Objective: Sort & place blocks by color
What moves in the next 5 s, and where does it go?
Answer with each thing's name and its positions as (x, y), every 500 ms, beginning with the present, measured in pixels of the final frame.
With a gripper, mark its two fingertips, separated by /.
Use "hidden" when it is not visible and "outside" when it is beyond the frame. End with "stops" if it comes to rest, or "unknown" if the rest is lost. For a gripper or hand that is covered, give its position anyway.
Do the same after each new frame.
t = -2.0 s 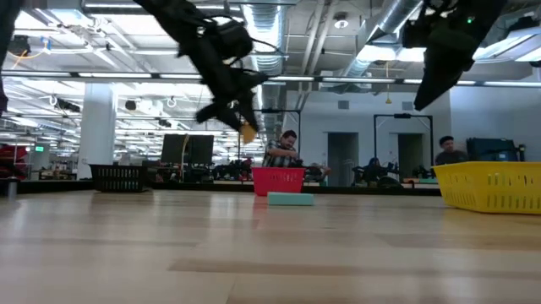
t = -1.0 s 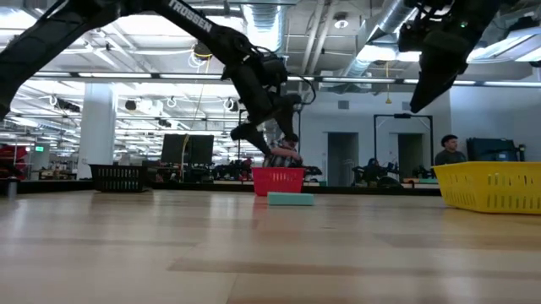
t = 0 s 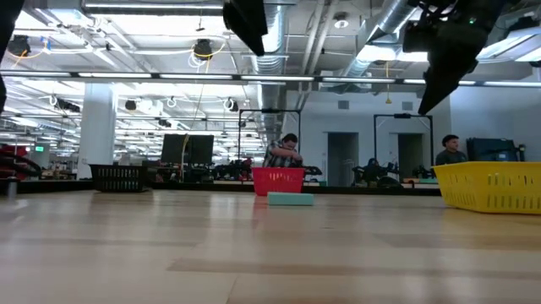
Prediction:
long teal block: (290, 198) (290, 198) (290, 198) (290, 198) (290, 198) (291, 199) (291, 199) (297, 196) (289, 144) (279, 106) (277, 103)
robot's left gripper: (260, 57)/(262, 39) (149, 51)/(125, 19) (14, 35)/outside outside (16, 95)/outside (125, 98)/(123, 86) (142, 110)/(146, 84) (179, 141)/(206, 110) (241, 137)/(267, 88) (255, 127)/(276, 78) (262, 119)/(274, 92)
robot's right gripper: (422, 107)/(420, 114) (411, 90)/(408, 104) (399, 87)/(395, 104) (381, 97)/(372, 112) (299, 132)/(292, 137) (293, 187)/(288, 187) (294, 208)/(289, 207) (305, 213)/(302, 212) (286, 141)/(285, 141) (276, 109)/(275, 110) (274, 105)/(273, 105)

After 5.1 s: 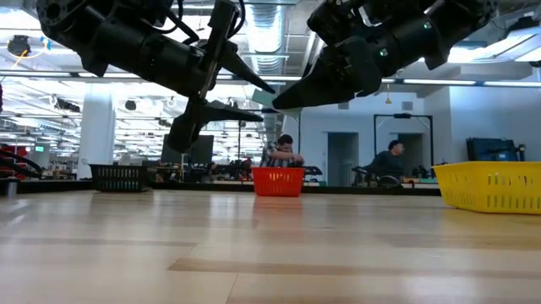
long teal block: (277, 103) (276, 108) (212, 117) (171, 135) (129, 153) hidden hidden hidden hidden hidden hidden
robot's left gripper: (263, 118)/(273, 93) (267, 108)/(268, 104) (214, 115)/(217, 113) (129, 125)/(131, 126) (120, 147)/(123, 148) (119, 152)/(125, 154) (119, 143)/(136, 150) (132, 107)/(147, 104) (20, 81)/(28, 58) outside outside
robot's right gripper: (274, 105)/(273, 106) (275, 106)/(273, 106) (313, 105)/(306, 107) (315, 101)/(308, 105) (321, 107)/(313, 111) (334, 122)/(325, 125) (335, 123)/(325, 125) (336, 122)/(327, 125) (342, 117)/(330, 122) stops

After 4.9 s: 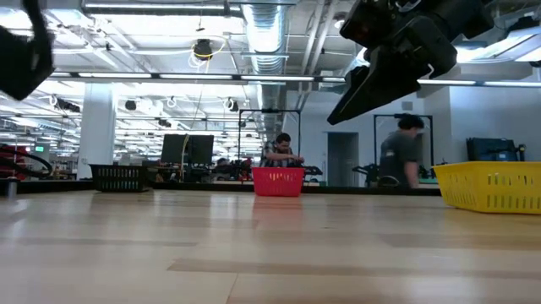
small teal block: hidden hidden (3, 161) (64, 159) (126, 157) hidden hidden hidden hidden hidden hidden
robot's left gripper: outside outside outside (130, 133)/(134, 137) (138, 150)/(144, 152) (128, 167)/(142, 171) (159, 131)/(184, 132) (202, 49)/(201, 34) (167, 50)/(167, 50) (151, 65)/(151, 65) (152, 72)/(152, 72)
robot's right gripper: (342, 117)/(330, 123) (343, 119)/(331, 124) (343, 119)/(331, 125) (348, 126)/(336, 130) (348, 130)/(336, 132) (353, 138)/(341, 139) (352, 92)/(341, 101) (378, 44)/(369, 64) (402, 66)/(395, 82) (415, 83)/(415, 83) (417, 88)/(417, 88)

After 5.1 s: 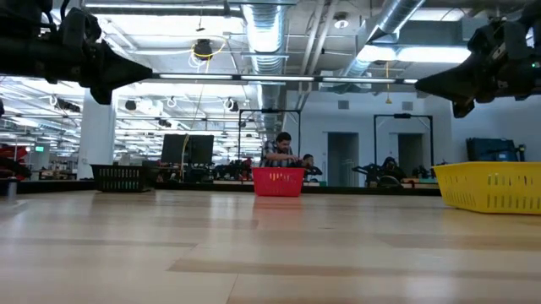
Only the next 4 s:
robot's left gripper: (152, 75)/(152, 74) (151, 83)/(151, 83) (150, 87)/(150, 87) stops

